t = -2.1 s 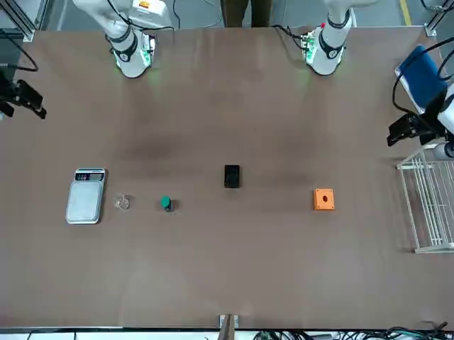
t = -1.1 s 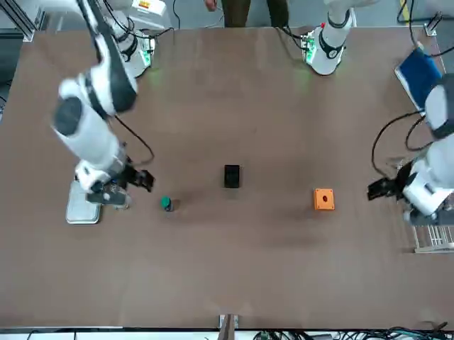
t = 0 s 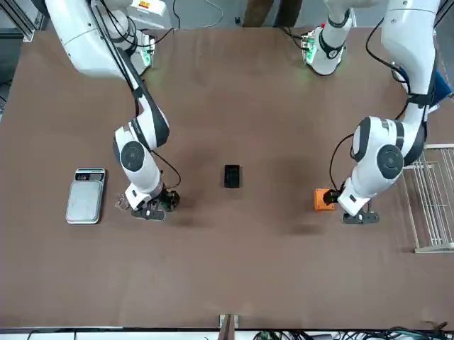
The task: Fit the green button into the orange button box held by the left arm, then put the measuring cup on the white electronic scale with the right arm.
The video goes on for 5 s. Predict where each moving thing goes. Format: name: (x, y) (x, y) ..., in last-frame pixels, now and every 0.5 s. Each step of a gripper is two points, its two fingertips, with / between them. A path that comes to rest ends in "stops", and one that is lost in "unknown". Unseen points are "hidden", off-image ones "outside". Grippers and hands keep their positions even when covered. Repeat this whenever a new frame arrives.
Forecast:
green push button: (167, 204) (167, 204) (167, 204) (167, 204) (184, 198) (234, 161) hidden hidden hidden hidden hidden
orange button box: (324, 200) (324, 200) (324, 200) (324, 200) (324, 200) (324, 200) (324, 200) (323, 200) (323, 200) (327, 205) (331, 211)
left gripper: (175, 206)/(159, 206) (176, 206)/(160, 206) (172, 206)/(162, 206) (172, 206)/(162, 206) (190, 199)/(181, 198) (240, 163)/(231, 161) (239, 171)/(230, 170) (242, 168)/(233, 167) (241, 169)/(232, 168) stops
right gripper: (326, 203)/(345, 203) (322, 200)/(340, 200) (318, 200)/(337, 200) (313, 198)/(334, 198) (313, 197)/(333, 198) (314, 197)/(333, 198) (313, 197)/(333, 198) (312, 198)/(333, 198) (312, 198)/(333, 198) (316, 203)/(337, 203) (320, 209)/(341, 209)

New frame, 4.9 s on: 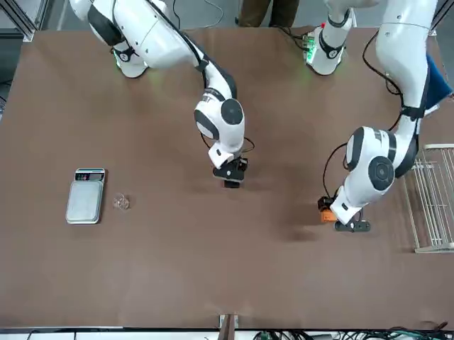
orange button box: (331, 210) (328, 210) (322, 209) (323, 209) (321, 210) (308, 207) (279, 196) (253, 184) (240, 176) (235, 170) (234, 171)
left gripper: (239, 171)/(230, 170) (239, 171)/(230, 170) (239, 171)/(230, 170) (241, 172)/(228, 170) (243, 175)/(226, 172) (232, 182)/(214, 177) (192, 181)/(172, 175) (130, 163)/(104, 157) (77, 140)/(48, 136) (41, 121)/(9, 119) (38, 118)/(4, 117)
right gripper: (320, 208)/(340, 208) (316, 209)/(338, 208) (311, 208)/(332, 206) (311, 208)/(333, 207) (310, 209)/(331, 207) (296, 206)/(318, 203) (267, 194)/(288, 194) (240, 184)/(262, 183) (227, 177)/(250, 175) (223, 170)/(246, 168) (223, 170)/(245, 169)

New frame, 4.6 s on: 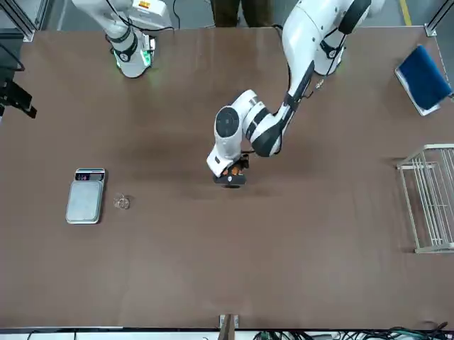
left gripper: (34, 118)/(1, 115) (39, 119)/(5, 118) (45, 124)/(11, 124) (54, 136)/(22, 136) (70, 155)/(40, 155) (86, 173)/(57, 174) (106, 193)/(82, 193) (123, 202)/(105, 202) (128, 205)/(112, 204) (130, 204)/(114, 204) (132, 203)/(116, 204)

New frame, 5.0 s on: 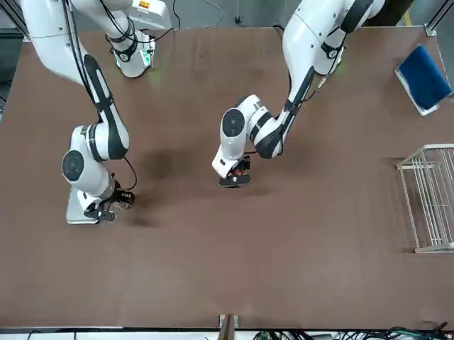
clear measuring cup: (122, 203) (122, 203) (122, 203) (122, 203) (122, 203) (121, 203) (121, 204) (121, 204) (123, 203) (117, 200) (93, 195)
left gripper: (132, 203)/(116, 204) (130, 204)/(116, 204) (129, 204)/(116, 204) (127, 204)/(117, 204) (127, 204)/(117, 204) (126, 204)/(116, 204) (126, 205)/(116, 205) (126, 205)/(116, 205) (128, 203)/(118, 203) (122, 200)/(112, 200) (98, 194)/(88, 195)

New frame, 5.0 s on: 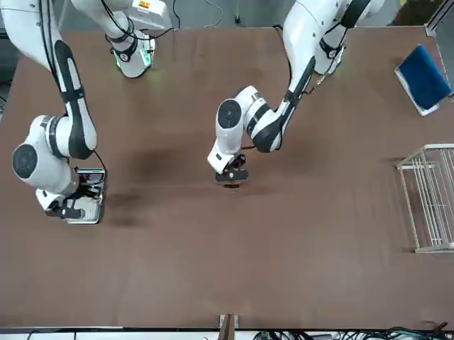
clear measuring cup: (93, 195) (76, 198) stops
left gripper: (98, 194)/(88, 195) (81, 196)/(71, 197) (81, 198)/(71, 198) (82, 198)/(73, 199) (83, 198)/(73, 199) (85, 198)/(71, 199) (87, 197)/(70, 197) (87, 195)/(68, 196) (84, 193)/(64, 194) (78, 181)/(54, 183) (69, 164)/(41, 167)

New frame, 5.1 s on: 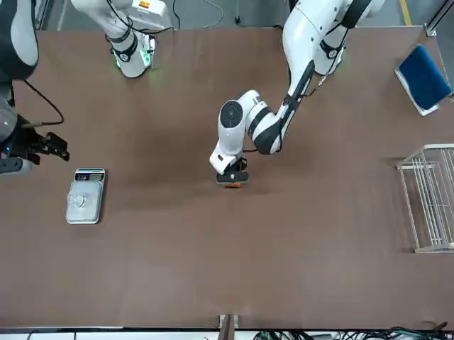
left gripper: (67, 160)/(38, 164) (60, 150)/(28, 154) (55, 143)/(21, 146) (57, 141)/(24, 143) (57, 137)/(25, 139) (57, 137)/(24, 138) (56, 137)/(23, 138) (53, 134)/(20, 135) stops
right gripper: (231, 171)/(239, 170) (231, 171)/(239, 170) (231, 171)/(239, 170) (231, 172)/(239, 170) (231, 172)/(239, 171) (233, 172)/(241, 171) (244, 177)/(262, 172) (297, 187)/(319, 178) (350, 173)/(377, 167) (380, 148)/(411, 147) (390, 140)/(423, 140)

